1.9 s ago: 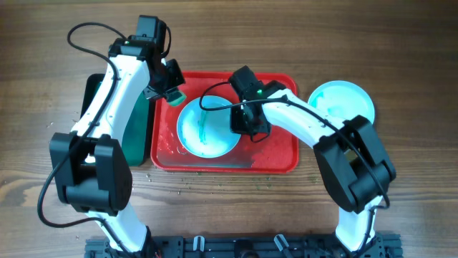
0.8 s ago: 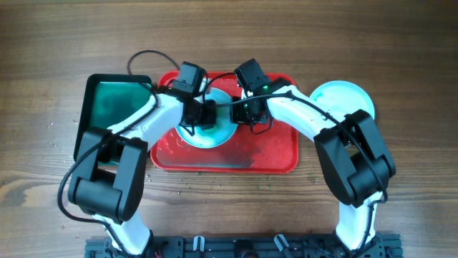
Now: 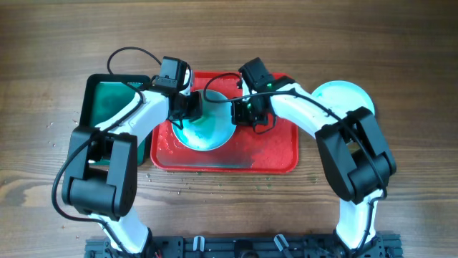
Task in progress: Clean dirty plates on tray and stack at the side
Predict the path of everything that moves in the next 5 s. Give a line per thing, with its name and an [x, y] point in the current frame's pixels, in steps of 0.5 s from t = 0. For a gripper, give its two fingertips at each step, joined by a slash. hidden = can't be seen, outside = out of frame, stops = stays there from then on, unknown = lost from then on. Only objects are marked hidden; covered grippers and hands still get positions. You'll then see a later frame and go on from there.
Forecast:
light blue plate: [204, 120] [210, 119] [215, 111] [213, 113] [210, 114] [215, 113] [236, 101] [257, 89] [260, 110] [335, 87] [341, 110]
green sponge: [195, 109] [198, 128] [212, 120] [207, 111] [203, 102] [181, 108] [170, 91] [160, 75] [161, 75] [168, 75] [160, 82]
robot's left gripper: [195, 110]/[195, 110] [202, 133]/[202, 133] [207, 120]/[207, 120] [202, 102]/[202, 102] [209, 103]/[209, 103] [174, 88]/[174, 88] [157, 68]/[157, 68] [157, 67]/[157, 67] [160, 67]/[160, 67] [167, 67]/[167, 67] [167, 67]/[167, 67]
robot's right gripper: [234, 122]/[235, 122] [237, 112]/[238, 112] [242, 108]/[243, 108] [240, 112]/[240, 112] [240, 113]/[240, 113] [241, 116]/[241, 116] [273, 99]/[273, 99] [274, 87]/[275, 87] [266, 104]/[266, 104] [384, 105]/[384, 106] [352, 117]/[366, 126]

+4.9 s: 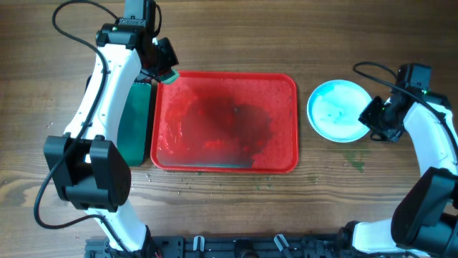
green sponge: [168, 75] [130, 107] [118, 124] stops
robot's left gripper: [167, 67]/[167, 67] [127, 101]/[127, 101] [97, 128]/[124, 105] [80, 92]/[109, 63] [80, 92]/[109, 63] [80, 92]/[110, 63] [80, 92]/[110, 63] [80, 91]/[109, 62] [107, 97]/[145, 92] [126, 136]/[163, 137] [123, 135]/[160, 136]
robot's right gripper: [363, 120]/[375, 130] [293, 93]/[314, 96] [290, 92]/[313, 94] [326, 59]/[373, 56] [347, 76]/[397, 78] [301, 144]/[337, 124] [313, 138]/[351, 127] stops

